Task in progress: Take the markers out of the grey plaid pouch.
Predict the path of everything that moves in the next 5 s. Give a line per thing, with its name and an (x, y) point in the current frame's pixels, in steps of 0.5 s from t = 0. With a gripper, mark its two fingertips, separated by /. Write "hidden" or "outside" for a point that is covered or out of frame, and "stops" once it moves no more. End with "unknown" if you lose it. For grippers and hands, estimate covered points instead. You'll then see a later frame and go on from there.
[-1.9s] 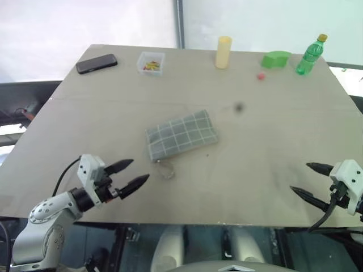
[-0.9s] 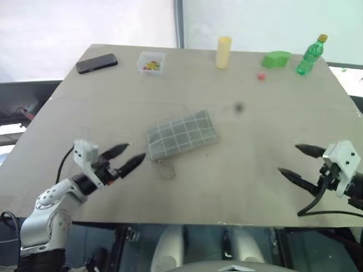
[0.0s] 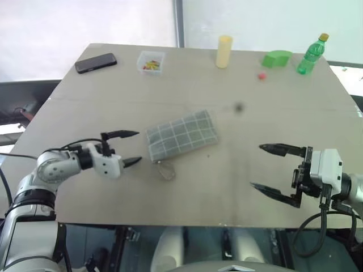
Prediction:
grey plaid pouch: (181, 135) (189, 135) (207, 135) (224, 135) (242, 143) (239, 119) (217, 110) (221, 113) (224, 124) (227, 134) (223, 135)
left gripper: (140, 133)/(142, 158) (154, 131)/(153, 153) (173, 131)/(171, 146) (192, 131)/(190, 139) (206, 136)/(206, 141) (206, 129)/(208, 131) (210, 132)/(212, 135) (211, 134)/(213, 137) (209, 143)/(211, 145) (202, 150)/(204, 152) (200, 151)/(201, 153)
right gripper: (259, 146)/(250, 182) (255, 150)/(246, 187) (252, 139)/(240, 174) (249, 129)/(234, 160) (237, 127)/(222, 158) (234, 126)/(217, 149) (226, 125)/(210, 135) (214, 127)/(209, 131) (227, 123)/(225, 124) (269, 107)/(268, 109) (265, 117)/(264, 121)

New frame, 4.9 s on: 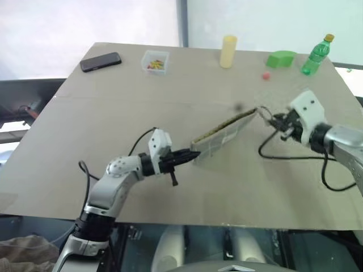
grey plaid pouch: (223, 136) (223, 131) (226, 139) (229, 147) (220, 150) (205, 147) (211, 146) (226, 150) (223, 142) (209, 132) (206, 133)
black marker with red cap: hidden hidden hidden (243, 148) hidden hidden (228, 143) (238, 146) (290, 96) (304, 112) (286, 151)
left gripper: (199, 151)/(201, 153) (202, 150)/(204, 152) (206, 154)/(207, 156) (209, 157)/(211, 160) (203, 162)/(205, 165) (192, 163)/(195, 166) (195, 162)/(198, 165) (205, 161)/(208, 163) (200, 155)/(202, 157) (187, 148)/(190, 150) (184, 150)/(186, 152)
right gripper: (269, 117)/(268, 121) (249, 118)/(247, 121) (238, 131)/(236, 134) (227, 144)/(225, 148) (216, 146)/(215, 152) (203, 141)/(202, 149) (213, 142)/(212, 148) (233, 146)/(232, 152) (282, 98)/(280, 103) (297, 114)/(295, 117) (276, 146)/(273, 150)

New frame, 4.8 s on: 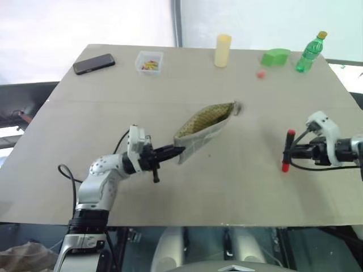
grey plaid pouch: (204, 130) (208, 139) (213, 148) (218, 160) (218, 154) (217, 147) (216, 141) (219, 143) (223, 147) (225, 150) (216, 151)
black marker with red cap: (288, 151) (284, 151) (279, 152) (279, 152) (278, 152) (277, 151) (276, 151) (276, 151) (276, 151) (274, 150) (266, 148)
left gripper: (184, 147)/(186, 148) (185, 155)/(187, 157) (186, 164)/(188, 165) (189, 175)/(192, 177) (191, 169)/(194, 172) (192, 162)/(195, 165) (193, 155)/(196, 158) (197, 155)/(200, 157) (201, 156)/(204, 158) (204, 157)/(207, 160) (200, 158)/(202, 162)
right gripper: (285, 150)/(283, 152) (262, 140)/(259, 146) (239, 129)/(234, 140) (223, 152)/(221, 160) (218, 150)/(219, 156) (224, 140)/(224, 145) (229, 131)/(230, 135) (228, 138)/(230, 142) (227, 145)/(228, 151) (224, 150)/(225, 158) (213, 151)/(216, 159)

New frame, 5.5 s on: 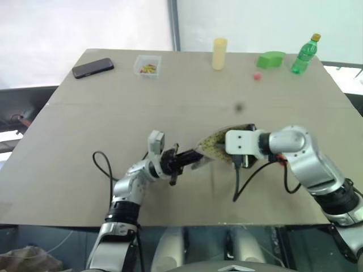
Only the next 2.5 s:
grey plaid pouch: (223, 146) (218, 136) (209, 129) (189, 124) (158, 117) (136, 130)
green highlighter: (233, 148) (250, 112) (287, 95) (299, 137) (286, 142) hidden
left gripper: (201, 152)/(204, 155) (198, 146)/(200, 149) (190, 145)/(192, 147) (170, 142)/(173, 144) (137, 134)/(139, 137) (105, 150)/(118, 161)
right gripper: (223, 146)/(225, 151) (241, 113)/(238, 117) (278, 97)/(276, 100) (289, 131)/(283, 138) (268, 123)/(252, 144) (260, 132)/(245, 154)

